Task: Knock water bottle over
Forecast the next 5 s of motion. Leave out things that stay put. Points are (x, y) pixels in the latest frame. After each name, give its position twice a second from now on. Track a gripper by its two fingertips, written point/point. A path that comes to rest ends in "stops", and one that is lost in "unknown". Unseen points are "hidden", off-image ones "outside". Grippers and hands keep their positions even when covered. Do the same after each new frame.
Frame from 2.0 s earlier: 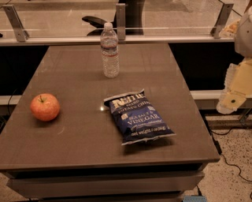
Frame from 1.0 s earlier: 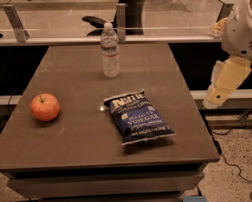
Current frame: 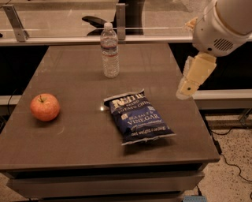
white robot gripper with yellow fingers: (181, 97)/(186, 26) (165, 94)/(172, 26) (148, 90)/(159, 28) (143, 90)/(156, 28) (137, 87)/(150, 28) (129, 83)/(143, 27) (122, 80)/(135, 25) (116, 78)/(127, 26) (113, 77)/(122, 27) (109, 76)/(118, 27) (106, 75)/(114, 28)

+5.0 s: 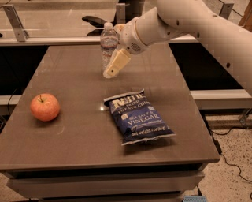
clear plastic water bottle: (110, 52) (110, 52) (109, 51) (107, 52) (103, 55) (104, 55) (107, 52) (110, 47) (113, 44) (114, 47) (115, 50)
white robot gripper with yellow fingers: (106, 75)/(114, 28) (104, 76)/(112, 29) (102, 74)/(110, 31) (100, 69)/(107, 35) (100, 62)/(103, 43) (101, 62)/(105, 43) (103, 59)/(107, 40) (107, 54)/(110, 35) (111, 51)/(113, 33) (112, 54)/(113, 36) (112, 57)/(113, 38)

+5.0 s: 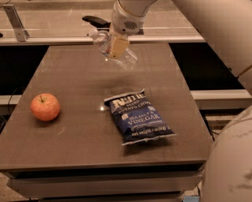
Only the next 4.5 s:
clear plastic water bottle: (115, 50) (115, 53) (116, 56) (117, 61) (117, 67) (117, 70) (116, 73) (115, 75) (114, 75) (116, 74)
white robot gripper with yellow fingers: (112, 57)/(113, 38) (113, 60)/(113, 42) (112, 64)/(113, 46) (112, 68)/(112, 51) (111, 73)/(112, 57) (110, 76)/(112, 60) (109, 80)/(111, 64) (108, 82)/(110, 66) (107, 82)/(109, 66) (104, 90)/(109, 58)

